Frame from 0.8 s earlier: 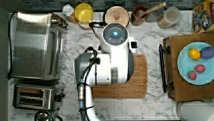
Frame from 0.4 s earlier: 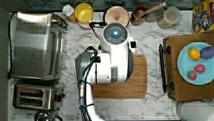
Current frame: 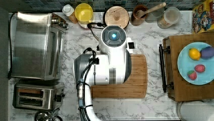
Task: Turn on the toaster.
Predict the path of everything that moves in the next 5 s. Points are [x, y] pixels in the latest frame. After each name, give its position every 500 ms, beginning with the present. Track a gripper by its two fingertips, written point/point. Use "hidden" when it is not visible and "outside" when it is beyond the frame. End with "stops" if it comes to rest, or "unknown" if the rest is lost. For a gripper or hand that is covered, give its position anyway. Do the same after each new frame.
gripper: [109, 57]/[107, 55] [100, 66]/[97, 65] [84, 84]/[81, 83] [73, 93]/[70, 92] [68, 96]/[65, 97] [64, 99]/[61, 100] [64, 94]/[61, 95] [65, 95]/[62, 95] [60, 98]/[57, 98] [58, 101]/[55, 101] [59, 100]/[56, 100]

